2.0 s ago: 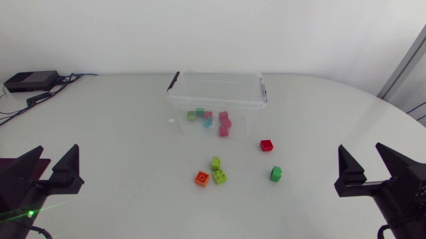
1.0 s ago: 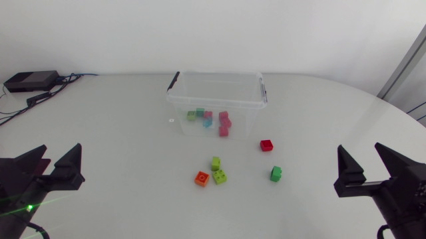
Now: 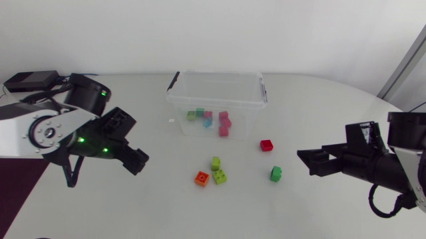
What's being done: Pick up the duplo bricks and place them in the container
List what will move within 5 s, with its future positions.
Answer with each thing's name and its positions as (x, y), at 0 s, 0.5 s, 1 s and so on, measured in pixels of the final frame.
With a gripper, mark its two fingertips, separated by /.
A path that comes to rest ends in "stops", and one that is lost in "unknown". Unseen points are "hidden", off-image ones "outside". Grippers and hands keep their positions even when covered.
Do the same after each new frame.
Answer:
orange duplo brick: (202, 179) (202, 179) (202, 179) (202, 179) (202, 179) (200, 179) hidden (197, 62) (204, 127) (206, 128) (208, 129)
green duplo brick: (276, 174) (276, 174) (276, 174) (276, 174) (276, 174) (276, 174) (276, 174) (276, 152) (266, 104) (248, 115) (235, 122)
robot's left gripper: (129, 147)/(149, 164) (168, 152)/(185, 167) (185, 165)/(203, 180) (189, 171)/(207, 187) (193, 174)/(209, 188) (194, 182)/(203, 190) (185, 134)/(194, 140) (191, 71)/(201, 75) (181, 74)/(201, 81) (183, 111)/(203, 130) (198, 150)/(214, 172)
robot's right gripper: (294, 155)/(320, 151) (284, 169)/(307, 158) (280, 176)/(300, 158) (275, 180)/(293, 160) (275, 188)/(287, 166) (272, 186)/(282, 165) (272, 184)/(275, 176) (272, 163)/(275, 155) (259, 115)/(264, 108) (237, 86)/(243, 80) (238, 87)/(253, 73)

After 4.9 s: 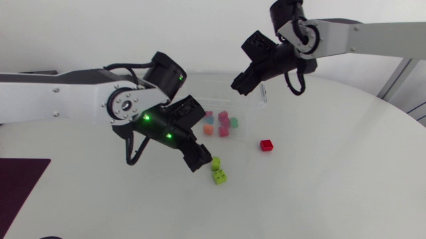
green duplo brick: (234, 123) (238, 120) (242, 118) stops
robot's left gripper: (195, 143)/(211, 166) (206, 153)/(223, 171) (209, 157)/(226, 170) (208, 166)/(218, 173) (207, 139)/(217, 145) (199, 79)/(210, 83) (202, 137)/(222, 148) (203, 163)/(223, 175) (209, 161)/(220, 167) (211, 157)/(217, 161) (209, 137)/(216, 141)
robot's right gripper: (231, 90)/(244, 78) (270, 106)/(291, 86) (271, 147)/(290, 127) (269, 156)/(287, 138) (264, 152)/(282, 139) (260, 152)/(278, 140) (259, 152)/(276, 141) (259, 154)/(276, 142) stops

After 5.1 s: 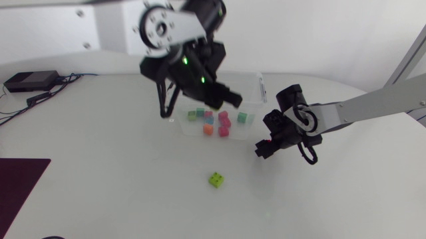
red duplo brick: (267, 145) (271, 140) (275, 126) (265, 91) (241, 95) (233, 117) hidden hidden (234, 115) stops
lime duplo brick: (216, 180) (216, 180) (216, 180) (216, 180) (216, 180) hidden (216, 180) (212, 176) (209, 123) (208, 74) (206, 118)
robot's left gripper: (212, 108)/(219, 111) (203, 71)/(210, 73) (194, 73)/(216, 80) (185, 110)/(208, 127) (201, 157)/(220, 179) (202, 172)/(219, 192) (206, 177)/(223, 193) (208, 179)/(216, 186) (207, 124)/(216, 129) (207, 72)/(217, 75) (194, 78)/(215, 86)
robot's right gripper: (259, 154)/(275, 145) (262, 152)/(269, 148) (276, 135)/(284, 131) (263, 85)/(272, 80) (236, 96)/(248, 89) (263, 78)/(286, 67) (283, 106)/(307, 96) (288, 148)/(309, 136) (289, 173)/(309, 159) (294, 180)/(315, 163) (299, 176)/(324, 157)

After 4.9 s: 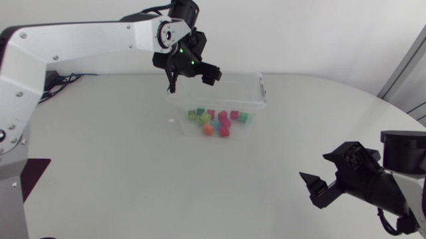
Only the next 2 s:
robot's left gripper: (195, 77)/(214, 84) (165, 55)/(193, 67) (105, 59)/(141, 75) (46, 78)/(92, 92) (34, 106)/(81, 116)
robot's right gripper: (297, 178)/(322, 159) (305, 165)/(335, 148) (316, 164)/(351, 149) (331, 158)/(371, 146) (334, 155)/(374, 147)

